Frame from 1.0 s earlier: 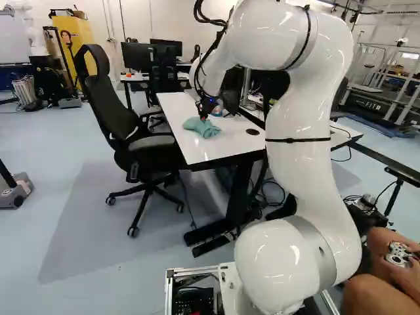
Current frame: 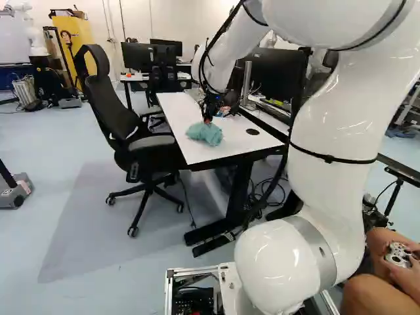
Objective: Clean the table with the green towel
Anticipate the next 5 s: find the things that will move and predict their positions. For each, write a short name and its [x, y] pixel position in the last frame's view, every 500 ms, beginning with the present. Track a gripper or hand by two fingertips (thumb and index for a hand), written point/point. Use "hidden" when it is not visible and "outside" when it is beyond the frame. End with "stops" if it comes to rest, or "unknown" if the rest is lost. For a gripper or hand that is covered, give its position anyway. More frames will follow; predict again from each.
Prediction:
green towel: [205, 133] [210, 138] [212, 140] [212, 139] [215, 136] [220, 134] [227, 132] [234, 131] [242, 130] [250, 128] [257, 128]
human hand on the left: [409, 258]/[383, 261] [409, 258]/[383, 260] [406, 257]/[383, 260] [406, 256]/[383, 260] stops
robot's right gripper: [206, 124]/[206, 124] [211, 128]/[211, 128] [213, 130]/[214, 130] [213, 129]/[213, 129] [213, 127]/[214, 127] [222, 123]/[223, 123] [231, 122]/[232, 122] [237, 119]/[238, 119] [245, 118]/[246, 119] [253, 118]/[254, 118] [261, 117]/[262, 118]

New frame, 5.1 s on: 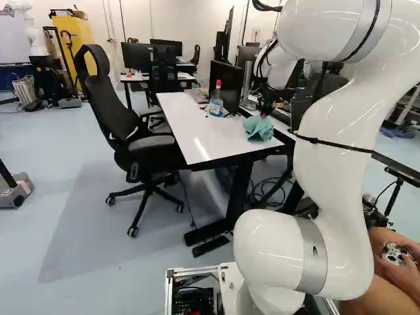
human hand on the left: [403, 255]/[378, 259] [400, 255]/[378, 259] [400, 252]/[379, 258] [401, 251]/[381, 255] [402, 249]/[384, 252] [404, 247]/[386, 249] [402, 248]/[384, 249] [402, 248]/[384, 249] [401, 247]/[384, 247] [402, 253]/[387, 257] outside
human hand on the right: [400, 247]/[389, 242] [400, 245]/[390, 241] [401, 245]/[390, 240] [408, 244]/[396, 239] [413, 243]/[400, 238] [415, 242]/[402, 237] [415, 243]/[402, 237] [415, 243]/[402, 238] [412, 242]/[401, 237] outside outside
robot's right gripper: [261, 117]/[262, 118] [259, 117]/[265, 118] [251, 114]/[275, 117] [251, 114]/[275, 117] [250, 114]/[274, 117] [246, 115]/[270, 118] [240, 118]/[264, 120] [232, 122]/[257, 124] [225, 129]/[250, 130] [220, 135]/[246, 136] [217, 140]/[245, 140]

